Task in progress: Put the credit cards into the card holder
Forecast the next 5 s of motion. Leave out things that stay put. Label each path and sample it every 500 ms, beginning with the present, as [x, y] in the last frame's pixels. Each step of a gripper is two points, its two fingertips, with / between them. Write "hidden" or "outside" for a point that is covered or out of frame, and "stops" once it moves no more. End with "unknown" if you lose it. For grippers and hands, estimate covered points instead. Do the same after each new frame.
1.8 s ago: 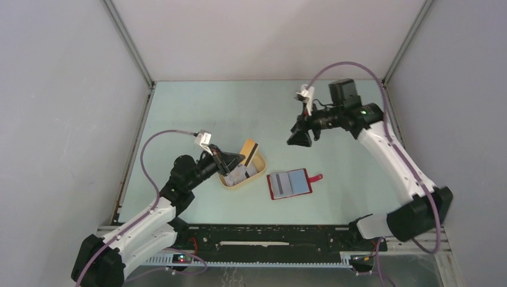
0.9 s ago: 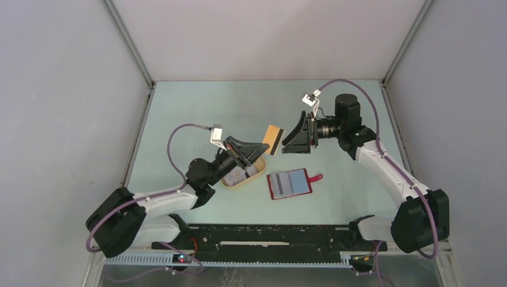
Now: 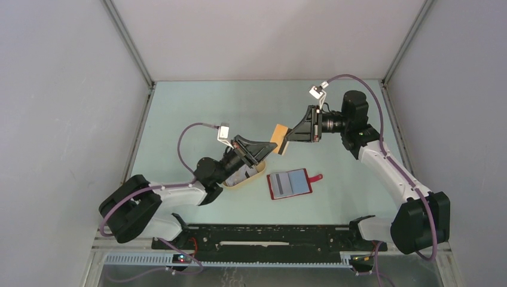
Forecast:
orange credit card: [280, 139] [283, 146] [291, 161] [296, 170] [297, 173] [297, 174] [298, 174] [298, 175] [297, 176] [296, 178] [294, 181]
robot's left gripper: [276, 143]/[276, 143] [269, 144]/[273, 147] [255, 158]/[265, 162] [278, 173]/[281, 175] [281, 183]/[281, 183] [279, 184]/[279, 184] stops
robot's right gripper: [285, 137]/[285, 137] [288, 143]/[288, 143] [297, 161]/[297, 161] [301, 169]/[301, 169] [302, 170]/[302, 170] [302, 171]/[302, 171] [301, 172]/[301, 172] [301, 172]/[301, 172] [301, 172]/[301, 172] [300, 175]/[300, 175] [298, 178]/[298, 178]

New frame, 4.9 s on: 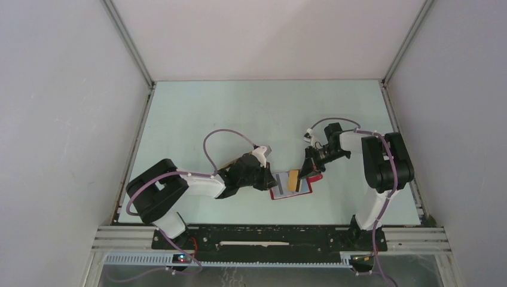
orange credit card: [294, 181] [292, 183] [290, 184] [288, 184] [285, 185] [285, 185] [285, 185] [285, 185] [281, 185] stops
robot's left gripper: [276, 183]/[276, 183] [275, 183]/[275, 183] [275, 183]/[275, 183] [275, 183]/[275, 183] [274, 179]/[275, 179] [268, 183]/[268, 183] [267, 183]/[267, 183] [265, 189]/[265, 189] [269, 189]/[269, 189] [269, 189]/[269, 189] [265, 180]/[267, 181]
robot's right gripper: [298, 178]/[298, 178] [297, 180]/[297, 180] [295, 181]/[295, 181] [291, 181]/[291, 181] [288, 182]/[291, 182] [289, 179]/[295, 179] [295, 178]/[295, 178] [294, 181]/[294, 181] [289, 184]/[289, 184] [288, 185]/[288, 185] [297, 170]/[299, 169]

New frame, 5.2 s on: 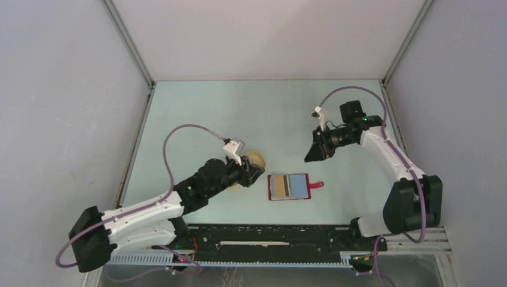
robot's left gripper: [259, 167]/[263, 169] [236, 162]/[252, 170] [240, 175]/[253, 180] [253, 190]/[263, 192] [265, 190]/[275, 193] stops
robot's right gripper: [305, 160]/[306, 158] [311, 166]/[314, 160] [309, 175]/[313, 172] [307, 176]/[311, 176] [301, 181]/[304, 181] [292, 181]/[294, 181] stops

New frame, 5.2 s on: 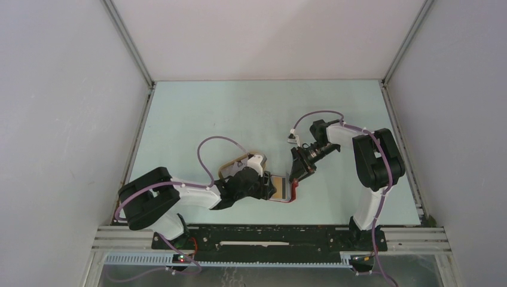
red card holder: [282, 189] [283, 189] [284, 189] [286, 189] [289, 189] [292, 190] stops
robot's left gripper: [266, 187]/[275, 190] [266, 187]/[275, 190] [266, 187]/[276, 191] [268, 186]/[279, 191] [269, 186]/[281, 191] [270, 186]/[281, 191] [272, 186]/[283, 191] [273, 185]/[284, 191] [273, 185]/[285, 191] [274, 180]/[286, 185] [273, 182]/[283, 186]
robot's right gripper: [289, 182]/[293, 183] [290, 182]/[293, 183] [291, 182]/[294, 182] [292, 181]/[295, 182] [299, 177]/[304, 177] [295, 174]/[299, 172] [285, 178]/[290, 179] [283, 179]/[291, 180] [289, 179]/[294, 178] stops

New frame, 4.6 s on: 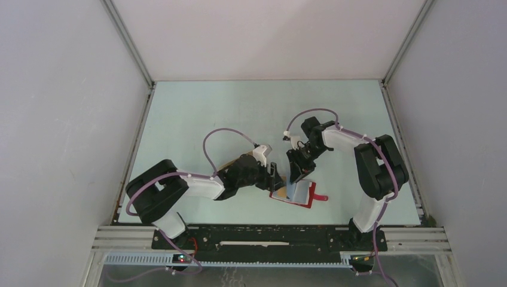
robot's left gripper: [275, 179]/[286, 183] [274, 181]/[284, 186] [279, 182]/[289, 187] [281, 181]/[289, 185] [281, 183]/[289, 186] [282, 185]/[290, 188] [293, 187]/[301, 191] [298, 185]/[306, 189] [295, 181]/[303, 186] [284, 183]/[293, 188] [283, 188]/[292, 193]
robot's right gripper: [291, 183]/[295, 181] [292, 180]/[295, 180] [293, 180]/[297, 180] [297, 179]/[300, 179] [297, 181]/[300, 181] [298, 181]/[301, 181] [302, 179]/[305, 179] [305, 173]/[308, 173] stops

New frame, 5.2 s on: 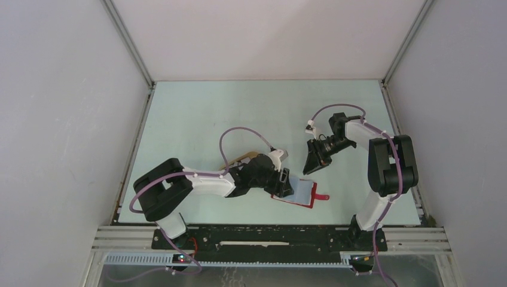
red card holder: [295, 191] [296, 191] [297, 191] [297, 191] [297, 191] [297, 191] [297, 191] [297, 191] [297, 191] [297, 191] [304, 182]
robot's left gripper: [284, 188]/[293, 192] [289, 189]/[298, 193] [298, 188]/[306, 192] [306, 188]/[314, 192] [296, 178]/[306, 183] [289, 188]/[299, 193] [298, 190]/[307, 195] [277, 183]/[290, 190] [271, 189]/[286, 194] [272, 189]/[287, 193] [271, 183]/[286, 188]
robot's right gripper: [304, 172]/[306, 172] [304, 173]/[306, 173] [306, 171]/[309, 171] [311, 165]/[314, 165] [310, 166]/[312, 166] [308, 169]/[310, 169] [308, 169]/[310, 169] [319, 175]/[323, 174] [325, 188]/[329, 186] [327, 198]/[327, 198] [330, 167]/[330, 167]

